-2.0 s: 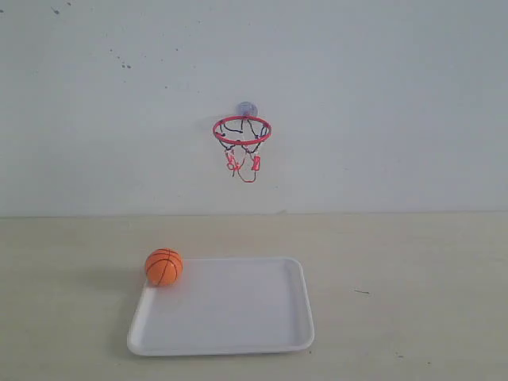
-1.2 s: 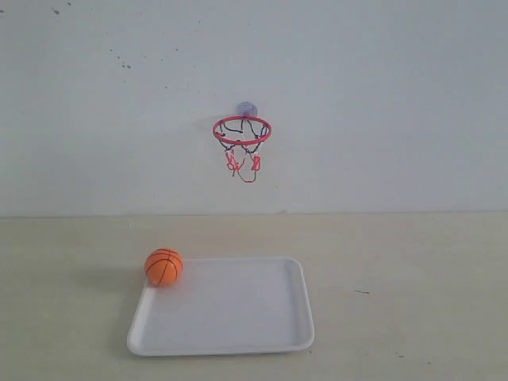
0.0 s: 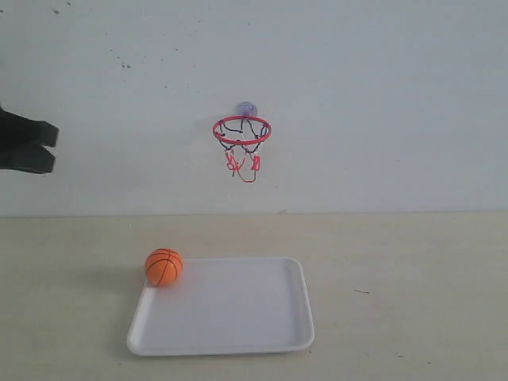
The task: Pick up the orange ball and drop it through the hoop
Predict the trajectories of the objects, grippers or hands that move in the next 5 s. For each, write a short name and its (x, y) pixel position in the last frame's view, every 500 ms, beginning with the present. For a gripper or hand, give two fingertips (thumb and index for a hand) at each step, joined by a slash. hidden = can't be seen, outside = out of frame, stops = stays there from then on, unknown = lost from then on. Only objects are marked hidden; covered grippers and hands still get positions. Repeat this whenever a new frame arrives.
small orange basketball: (164, 268) (164, 268) (164, 268) (164, 268) (163, 268) (162, 268) (167, 228) (191, 142) (224, 105) (229, 95) (231, 124)
robot's left gripper: (1, 129)/(5, 129) (82, 174)/(124, 185) (112, 207)/(153, 223) (127, 204)/(169, 216) (130, 223)/(171, 235) (136, 229)/(165, 237) (130, 227)/(159, 237) (149, 68)/(181, 76) (189, 58)/(218, 64) (190, 42)/(219, 49) (185, 38)/(219, 44)

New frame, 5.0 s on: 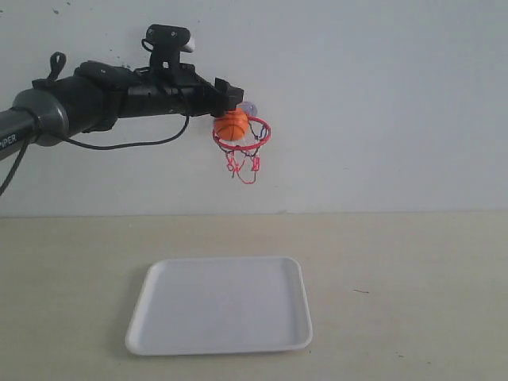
small orange basketball: (231, 124) (314, 210) (373, 216) (422, 224) (460, 223) (475, 217) (469, 221) (441, 225) (438, 233) (464, 244) (472, 247)
robot's left gripper: (185, 38)/(219, 44) (183, 45)/(216, 54) (119, 129)/(121, 129) (82, 202)/(84, 201) (55, 300)/(57, 298) (16, 342)/(16, 341) outside outside outside outside outside

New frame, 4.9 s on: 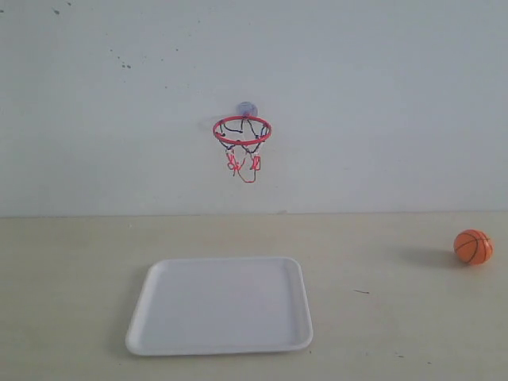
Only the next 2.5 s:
small orange basketball: (473, 247) (468, 248) (462, 246) (459, 242) (430, 246) (320, 273)
human hand: outside outside outside outside (454, 261)/(441, 226) (315, 291)/(299, 261)

